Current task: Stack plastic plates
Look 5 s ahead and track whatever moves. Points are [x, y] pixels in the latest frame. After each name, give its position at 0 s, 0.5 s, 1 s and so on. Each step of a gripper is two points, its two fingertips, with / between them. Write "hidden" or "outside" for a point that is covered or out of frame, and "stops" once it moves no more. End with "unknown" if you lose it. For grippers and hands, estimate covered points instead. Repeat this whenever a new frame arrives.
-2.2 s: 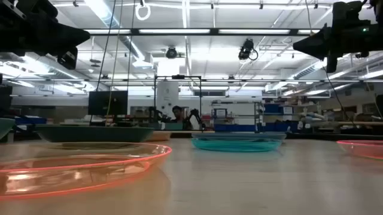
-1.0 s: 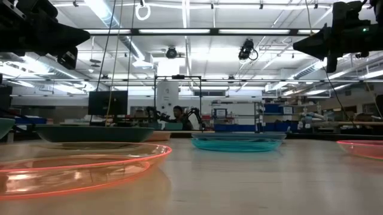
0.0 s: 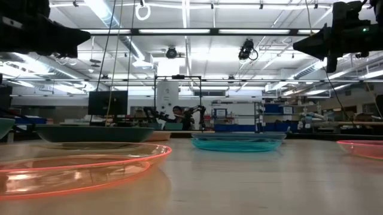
robot's left gripper: [89, 36]/[88, 35] [88, 35]/[88, 35] [88, 34]/[88, 34] [86, 0]/outside [95, 19]/[91, 14] [86, 44]/[79, 34] [44, 48]/[32, 34] outside outside outside outside
robot's right gripper: [293, 46]/[293, 48] [293, 47]/[293, 49] [293, 38]/[293, 40] [283, 40]/[283, 42] [270, 40]/[269, 42] [251, 37]/[250, 40] [224, 26]/[224, 28] outside outside outside outside

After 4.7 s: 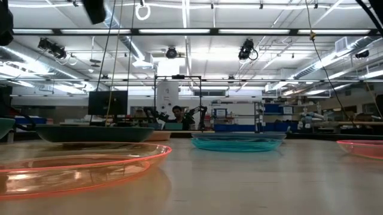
green plastic plate: [4, 128] [4, 128] [4, 128] [4, 128] [4, 128] [4, 128] [5, 127] [8, 126] [23, 116] [39, 105] [56, 94]
dark green plastic plate: [95, 134] [95, 134] [95, 134] [95, 134] [95, 134] [95, 134] [100, 134] [110, 134] stops
transparent orange plastic plate: [67, 168] [67, 168] [67, 168] [67, 168] [67, 168] [67, 168] [70, 169] [74, 169] stops
robot's left gripper: outside outside outside outside outside outside outside outside outside outside [56, 31]/[49, 23]
robot's right gripper: outside outside outside outside outside outside [1, 142]/outside [10, 136]/[8, 134] outside [19, 108]/[17, 106] [109, 91]/[107, 90]

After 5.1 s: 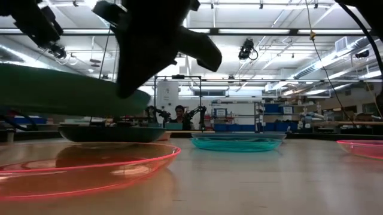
green plastic plate: [60, 91] [102, 101] [144, 107] [167, 108] [179, 105] [203, 107] [223, 113] [235, 128] stops
robot's left gripper: [59, 41]/[53, 34] [72, 50]/[69, 45] [80, 55]/[78, 52] [95, 69]/[93, 69] [102, 80]/[99, 80] [102, 81]/[99, 82] [102, 81]/[99, 82] [102, 81]/[99, 82] [104, 79]/[101, 81] [94, 88]/[90, 89] [53, 107]/[44, 106]
robot's right gripper: [123, 94]/[121, 93] [150, 106]/[149, 106] [180, 103]/[180, 103] [184, 100]/[184, 100] [189, 99]/[189, 98] [202, 101]/[202, 101] [208, 108]/[208, 107] [217, 127]/[218, 127] [214, 127]/[217, 125] [181, 96]/[184, 93] [153, 89]/[155, 87]

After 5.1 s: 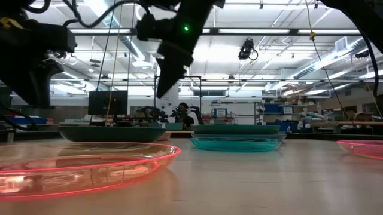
dark green plastic plate: [112, 134] [112, 134] [112, 134] [112, 134] [112, 134] [112, 134] [121, 133] [123, 131] [121, 123] [140, 108] [168, 93]
robot's left gripper: [46, 108]/[37, 108] [42, 109]/[33, 108] [54, 105]/[46, 106] [64, 104]/[57, 106] [71, 103]/[65, 103] [70, 101]/[64, 100] [78, 93]/[71, 88] [74, 93]/[68, 86] [76, 93]/[69, 88] [93, 72]/[86, 66] [98, 69]/[92, 64]
robot's right gripper: [158, 97]/[160, 94] [169, 92]/[167, 89] [163, 98]/[157, 91] [135, 113]/[129, 103] [130, 117]/[123, 108] [149, 142]/[143, 133] [151, 141]/[148, 138] [148, 138]/[148, 137] [146, 131]/[145, 129] [157, 106]/[157, 105] [179, 97]/[179, 96]

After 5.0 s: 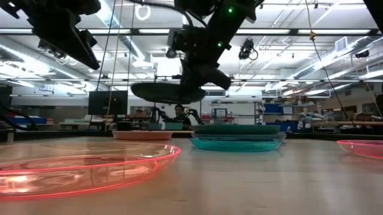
dark green plastic plate: [168, 93] [208, 113] [228, 119] [230, 121] [231, 123] [233, 126] [233, 129] stops
robot's left gripper: [98, 69]/[92, 64] [112, 75]/[110, 74] [121, 68]/[118, 68] [133, 52]/[129, 51] [144, 64]/[138, 64] [136, 70]/[128, 69] [126, 72]/[118, 69] [108, 82]/[99, 77] [99, 86]/[91, 81] [93, 87]/[84, 83] [75, 81]/[62, 74]
robot's right gripper: [179, 97]/[179, 96] [209, 114]/[209, 114] [222, 119]/[222, 119] [229, 126]/[229, 126] [226, 126]/[227, 126] [222, 127]/[224, 126] [218, 122]/[221, 120] [196, 94]/[200, 94] [176, 79]/[180, 80] [168, 91]/[170, 91] [150, 95]/[153, 95]

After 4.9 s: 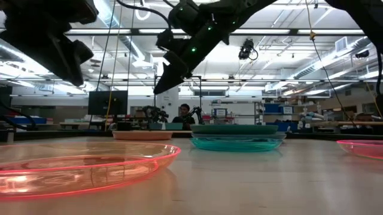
salmon plastic plate: [142, 136] [142, 136] [142, 136] [142, 136] [155, 136] [160, 131] [161, 124] [178, 118] [194, 115] [211, 113] [229, 110]
robot's left gripper: [80, 85]/[69, 79] [59, 70]/[44, 59] [57, 73]/[43, 62] [46, 73]/[28, 60] [41, 70]/[22, 56] [41, 70]/[22, 55] [35, 67]/[14, 51] [44, 68]/[25, 54] [67, 69]/[52, 61] [74, 68]/[60, 62] [74, 68]/[60, 62]
robot's right gripper: [153, 93]/[156, 92] [138, 107]/[141, 105] [134, 124]/[139, 121] [147, 135]/[151, 131] [153, 137]/[155, 136] [152, 138]/[152, 137] [153, 125]/[153, 124] [166, 115]/[166, 115] [180, 118]/[181, 118] [198, 120]/[198, 119] [215, 113]/[216, 112]

